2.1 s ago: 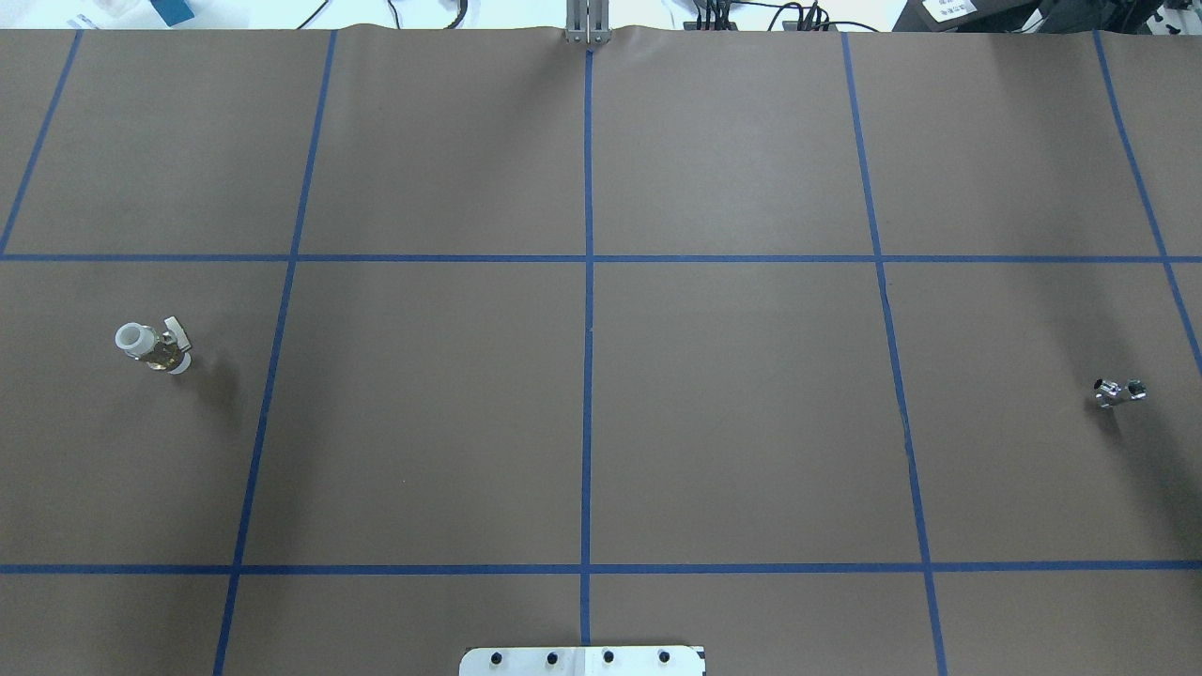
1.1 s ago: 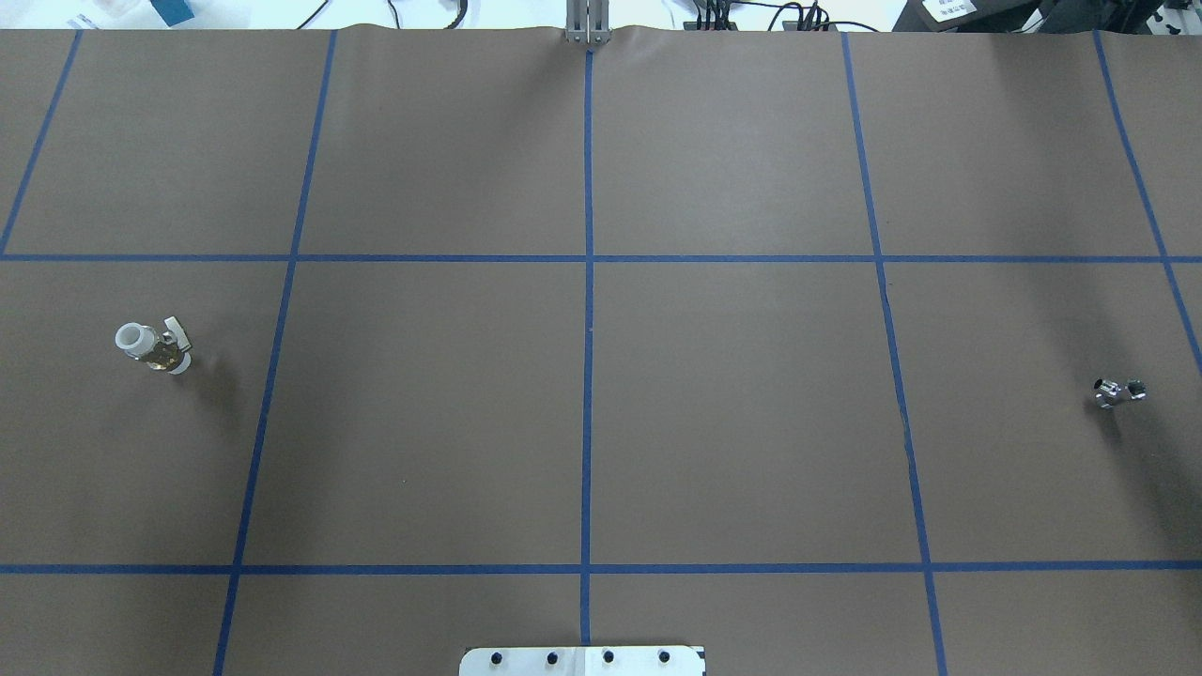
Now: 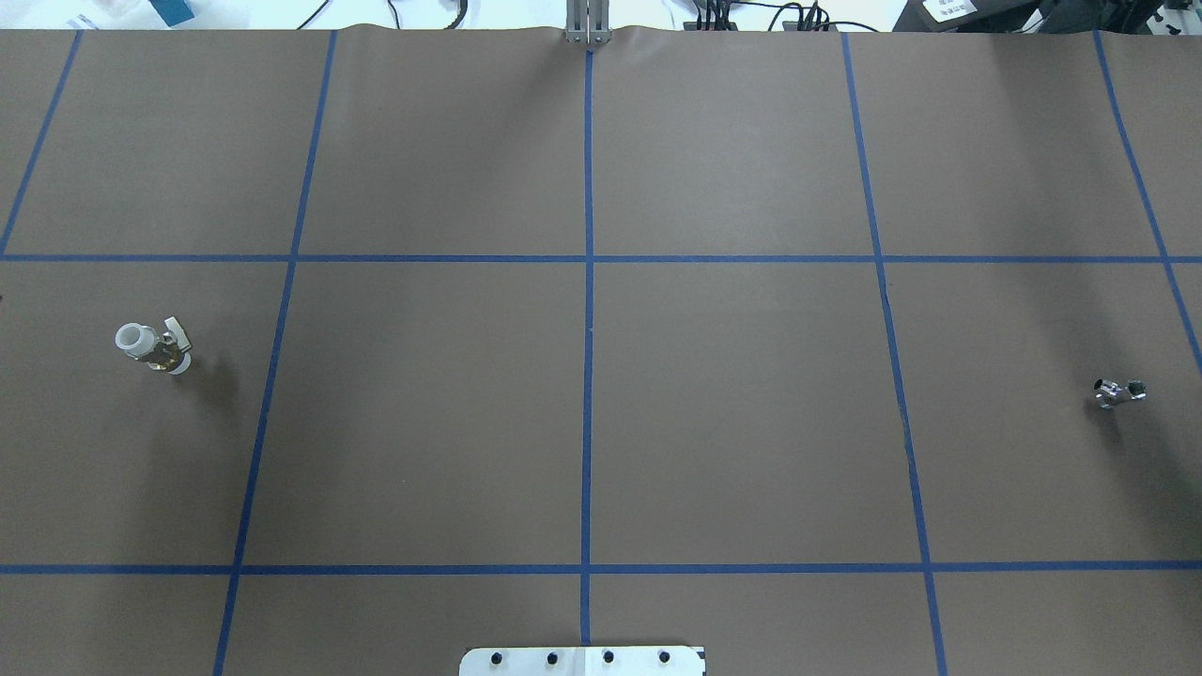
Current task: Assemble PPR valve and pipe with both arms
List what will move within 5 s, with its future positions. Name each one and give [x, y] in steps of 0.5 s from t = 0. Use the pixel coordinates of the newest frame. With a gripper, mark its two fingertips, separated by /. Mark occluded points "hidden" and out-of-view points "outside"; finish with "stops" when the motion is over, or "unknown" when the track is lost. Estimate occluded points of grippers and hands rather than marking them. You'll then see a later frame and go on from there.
white and brass PPR valve: [154, 347] [154, 347] [154, 347] [154, 347] [156, 347] [158, 346] [161, 346] [225, 317] [345, 308] [486, 314] [577, 321]
robot's left gripper: outside [47, 305]/[117, 313] [105, 326]/[174, 336] [122, 336]/[188, 346] [124, 342]/[188, 352] [130, 347]/[181, 355] [143, 350]/[175, 354] [191, 319]/[223, 323] [355, 318]/[389, 316] [505, 327]/[539, 320] [570, 327]/[603, 319]

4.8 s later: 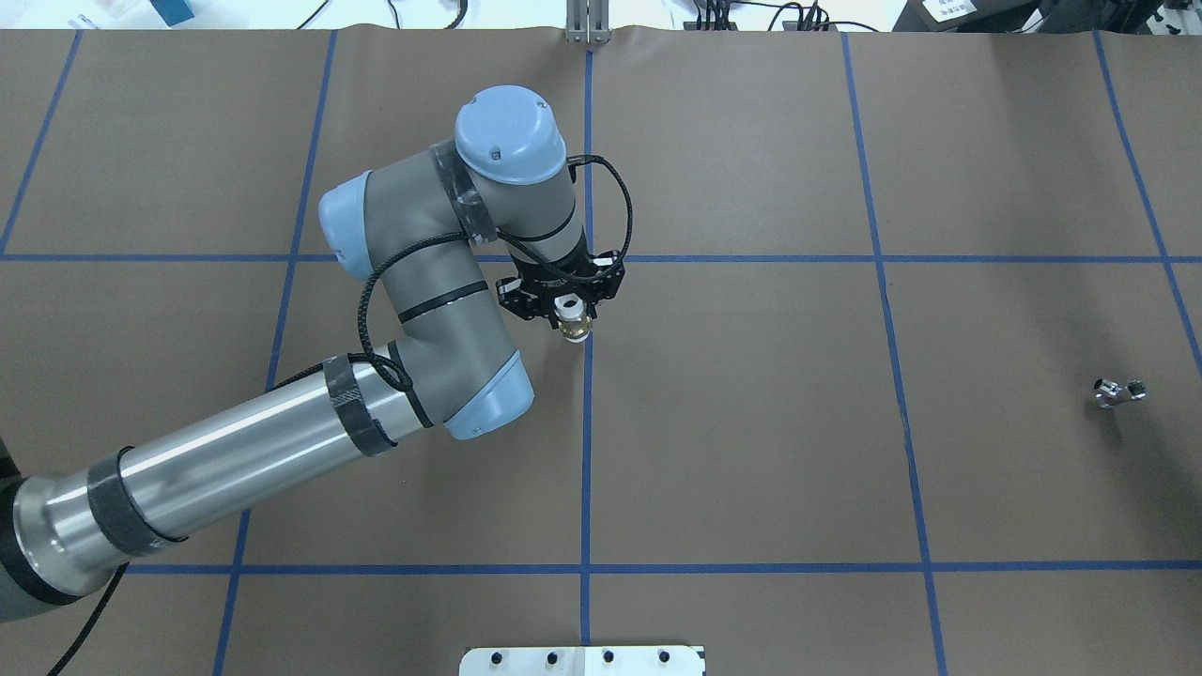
white and brass PPR valve: [573, 317] [585, 328] stops
robot's left gripper: [556, 322]/[589, 314] [575, 335]/[608, 327] [576, 335]/[609, 328] [574, 335]/[612, 327] [564, 332]/[623, 320] [546, 299]/[620, 283] [381, 301]/[466, 298] [94, 249]/[180, 274] outside outside outside
robot's right gripper: outside outside outside outside outside outside [1182, 239]/outside [1119, 279]/[1186, 271] [1087, 338]/[1153, 328] [1110, 370]/[1173, 352] [1108, 385]/[1168, 365]

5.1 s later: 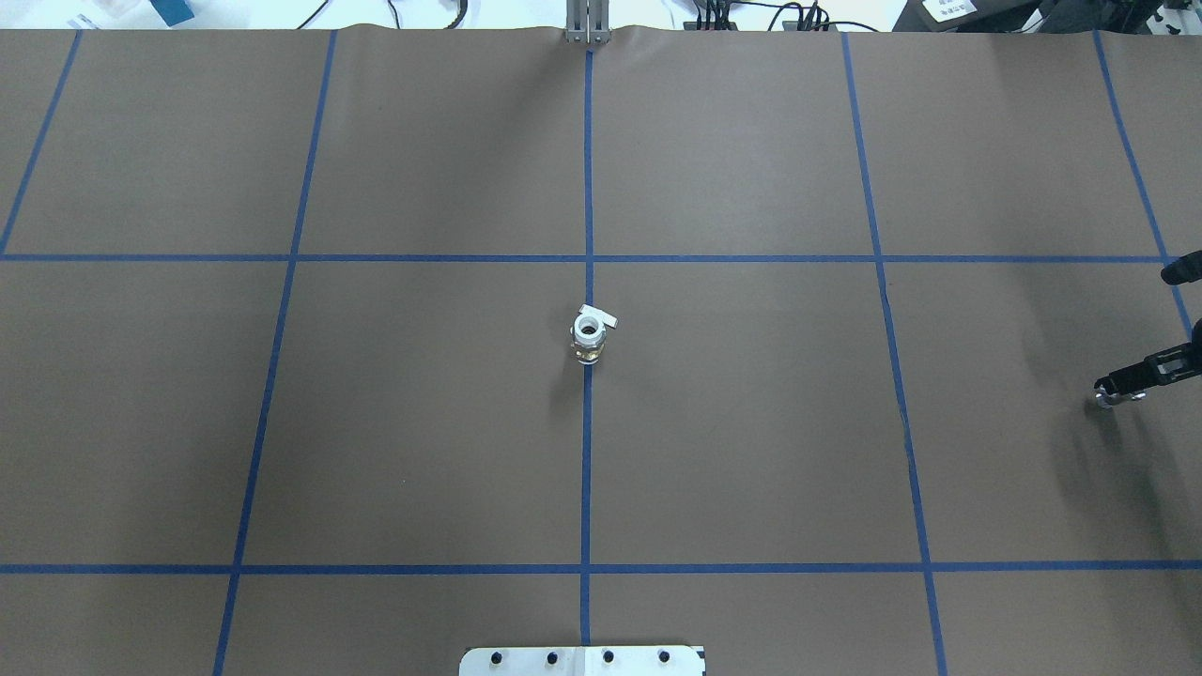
small chrome pipe fitting: [1117, 392] [1117, 392] [1117, 392] [1114, 392] [1111, 390] [1082, 365] [1032, 312] [959, 262] [832, 270] [694, 286] [615, 293]
robot's right gripper: [1105, 387]/[1164, 367] [1098, 390]/[1137, 376] [1104, 393]/[1137, 381] [1109, 391]/[1127, 385] [1109, 390]/[1126, 383] [1079, 366]/[1097, 361] [1030, 310]/[1048, 306] [953, 256]/[974, 255] [824, 258]/[847, 260] [675, 278]/[698, 282] [592, 279]/[614, 285]

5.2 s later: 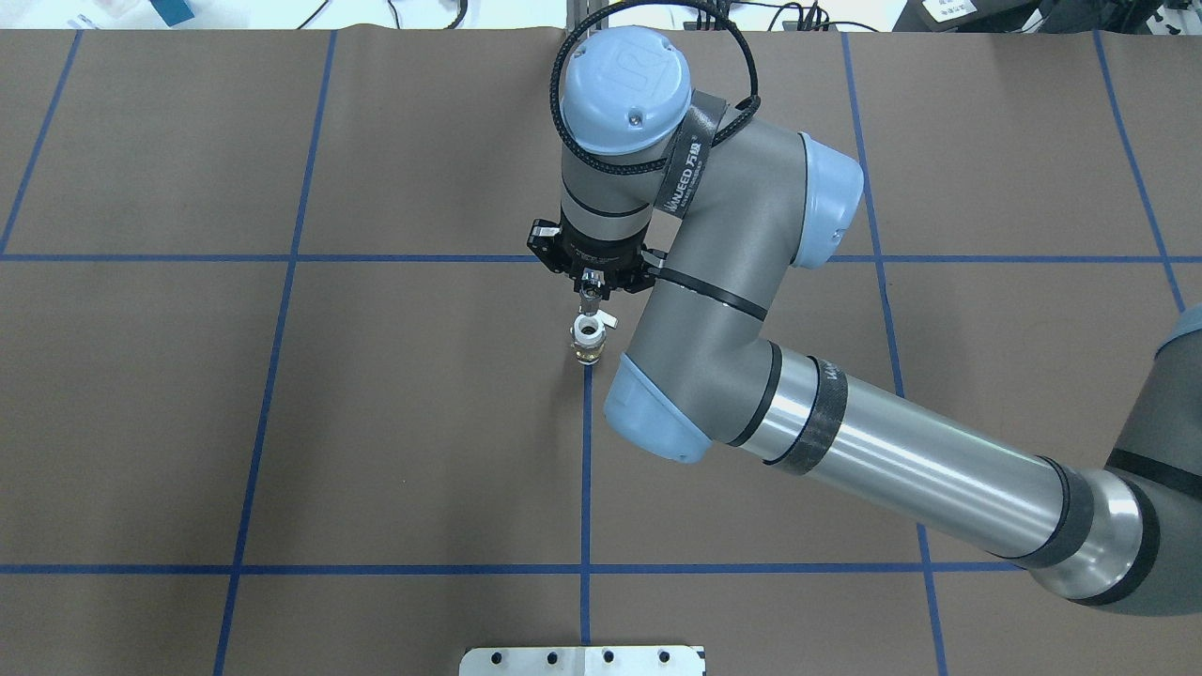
robot's right gripper: [582, 286]/[604, 292] [580, 299]/[602, 304] [580, 300]/[601, 305] [581, 302]/[602, 307] [581, 305]/[603, 310] [581, 308]/[603, 313] stops

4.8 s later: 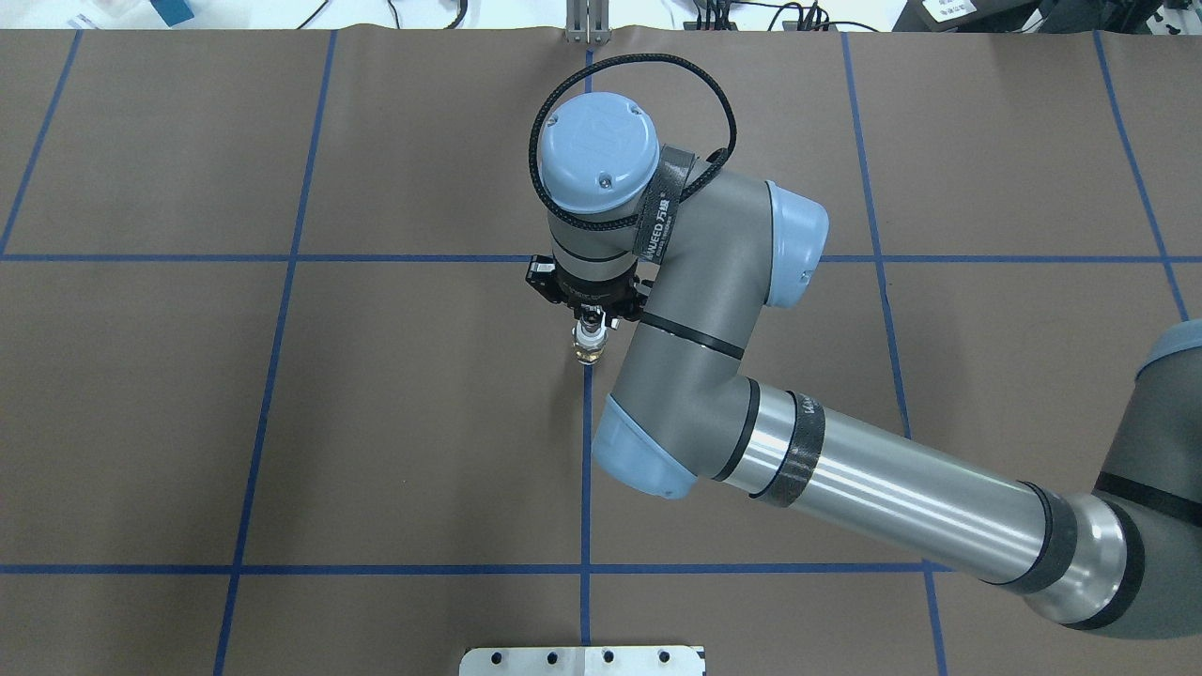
robot's right gripper: [581, 313]/[606, 319] [577, 311]/[612, 319] [562, 297]/[617, 309] [597, 229]/[676, 236] [769, 163]/[846, 155] [1000, 168]/[1069, 144] [1174, 220]/outside outside outside outside outside

